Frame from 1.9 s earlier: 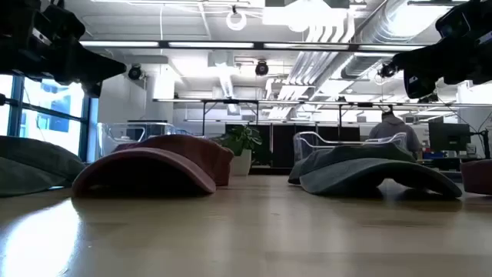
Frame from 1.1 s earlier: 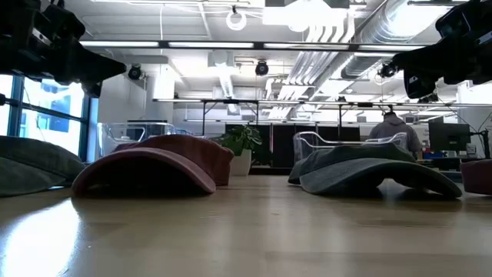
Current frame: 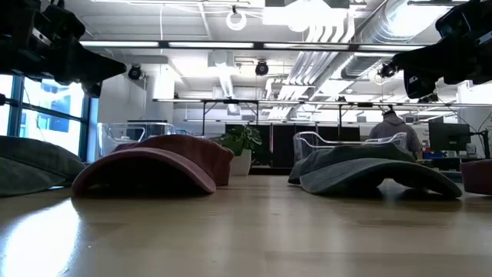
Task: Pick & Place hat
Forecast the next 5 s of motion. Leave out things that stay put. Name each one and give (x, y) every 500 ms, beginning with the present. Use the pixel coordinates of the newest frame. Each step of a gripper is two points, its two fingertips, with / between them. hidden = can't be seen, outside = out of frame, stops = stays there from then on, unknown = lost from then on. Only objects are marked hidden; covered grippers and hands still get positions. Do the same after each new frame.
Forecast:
dark green baseball cap: (371, 171) (371, 171) (371, 171) (371, 171) (366, 170) (326, 163) (284, 97) (308, 109) (307, 107) (306, 106) (304, 104)
robot's left gripper: (124, 71)/(124, 71) (124, 71)/(124, 71) (124, 71)/(124, 71) (124, 71)/(124, 71) (124, 71)/(124, 71) (124, 71)/(124, 71) (125, 70)/(125, 70) (113, 13)/(113, 13) (180, 49)/(180, 49) (257, 66)/(244, 67) (287, 48)/(268, 28)
robot's right gripper: (393, 61)/(393, 61) (394, 19)/(394, 19) (354, 85)/(353, 97) (366, 136)/(381, 145) (372, 160)/(386, 166) (336, 117)/(336, 119) (312, 29)/(312, 30) (307, 39)/(307, 39) (296, 40)/(296, 40) (298, 37)/(298, 37) (308, 26)/(307, 26)

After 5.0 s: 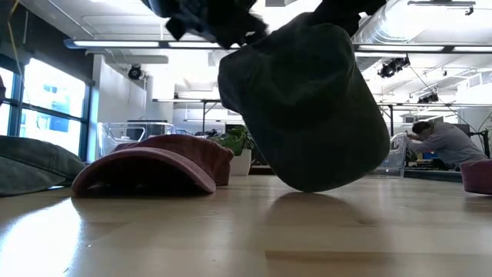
dark green baseball cap: (304, 104) (299, 101) (294, 99) (289, 96) (314, 97) (321, 104) (341, 94) (373, 88) (377, 114) (369, 129) (365, 122)
robot's left gripper: (287, 48)/(268, 28) (297, 16)/(287, 5) (283, 37)/(282, 36) (300, 17)/(299, 16) (301, 11)/(301, 10) (247, 82)/(243, 81) (228, 92)/(228, 94) (228, 86)/(228, 89) (223, 91)/(223, 94) (218, 94)/(218, 98) (218, 94)/(218, 97)
robot's right gripper: (308, 26)/(307, 26) (311, 24)/(311, 25) outside outside/(312, 16) outside/(316, 8) (305, 39)/(305, 39) (329, 46)/(329, 46) (358, 59)/(358, 59) (370, 84)/(370, 84) (367, 98)/(367, 98) (348, 90)/(348, 90)

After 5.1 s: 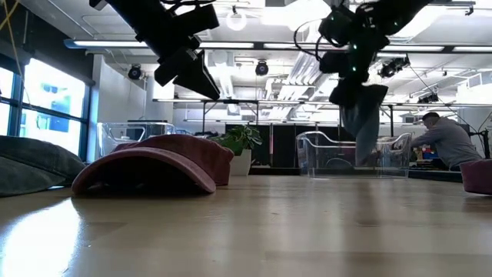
dark green baseball cap: (364, 120) (372, 134) (376, 132) (391, 133) (394, 133) stops
clear plastic bin: (354, 155) (354, 155) (361, 155) (369, 155) (371, 155) stops
robot's left gripper: (218, 94)/(218, 97) (219, 93)/(219, 96) (221, 92)/(221, 95) (222, 91)/(222, 94) (224, 89)/(225, 92) (224, 90)/(224, 93) (224, 90)/(224, 93) (223, 90)/(224, 93) (223, 91)/(223, 94) (201, 83)/(200, 87) (127, 89)/(122, 91)
robot's right gripper: (347, 96)/(347, 96) (352, 115)/(352, 115) (359, 114)/(359, 113) (381, 100)/(379, 86) (345, 87)/(351, 89) (395, 122)/(396, 122) (392, 120)/(392, 120) (413, 123)/(413, 123) (411, 110)/(411, 110) (341, 110)/(341, 110) (268, 93)/(270, 98)

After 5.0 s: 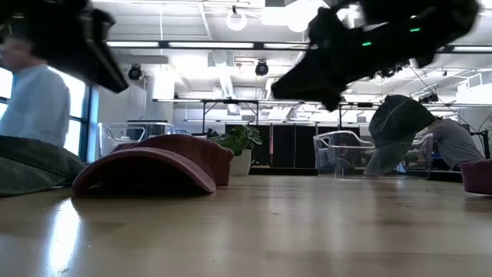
maroon baseball cap: (155, 166) (155, 166) (135, 165) (183, 123) (208, 104) (209, 104) (210, 104) (205, 104) (169, 109) (185, 118) (198, 142)
robot's left gripper: (127, 89)/(122, 91) (95, 94)/(90, 94) (106, 63)/(101, 59) outside outside outside (227, 13)/(225, 24) (223, 20)/(221, 21) outside (209, 19)/(208, 19) (227, 84)/(223, 79)
robot's right gripper: (268, 93)/(270, 98) (212, 132)/(224, 150) (203, 149)/(204, 150) (228, 39)/(228, 40) outside outside outside outside (276, 53)/(273, 56) (300, 71)/(296, 72) (303, 61)/(297, 71)

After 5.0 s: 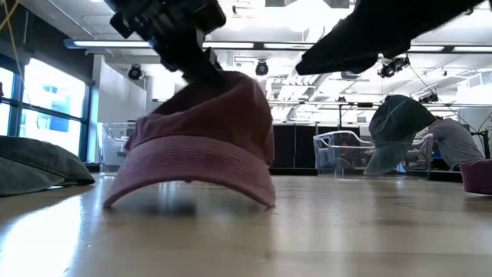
maroon baseball cap: (198, 142) (199, 160) (199, 163) (199, 163) (200, 162) (207, 143) (232, 86) (245, 101) (233, 104) (227, 104) (224, 102)
robot's left gripper: (227, 84)/(223, 79) (194, 91)/(190, 88) (150, 18)/(140, 7) (134, 39)/(122, 31) (135, 120)/(122, 124) (154, 156)/(145, 164) (161, 107)/(155, 118) (102, 50)/(97, 58) outside (208, 5)/outside (231, 25)/outside
robot's right gripper: (303, 61)/(297, 71) (260, 78)/(264, 96) (250, 71)/(256, 91) (222, 125)/(233, 138) (206, 150)/(213, 167) (202, 85)/(201, 91) outside outside outside/(213, 3) outside outside

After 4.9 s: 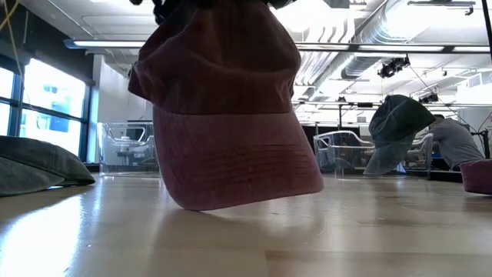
maroon baseball cap: (226, 103) (214, 99) (197, 82) (180, 66) (170, 71) (173, 110) (176, 128) (181, 133) (177, 138) stops
clear plastic bin: (150, 150) (150, 150) (150, 150) (150, 150) (150, 150) (150, 150) (151, 150) (152, 150) (161, 150) stops
robot's left gripper: (227, 35)/(217, 3) (227, 20)/(224, 15) (187, 34)/(186, 34) (197, 13)/(197, 13) (182, 49)/(182, 49) (189, 93)/(189, 93) (191, 108)/(191, 108) (194, 115)/(194, 115) (190, 115)/(181, 120) (188, 105)/(179, 115) (177, 87)/(173, 91)
robot's right gripper: outside outside outside outside outside outside outside/(358, 6) outside/(354, 10) (353, 1)/(339, 21) stops

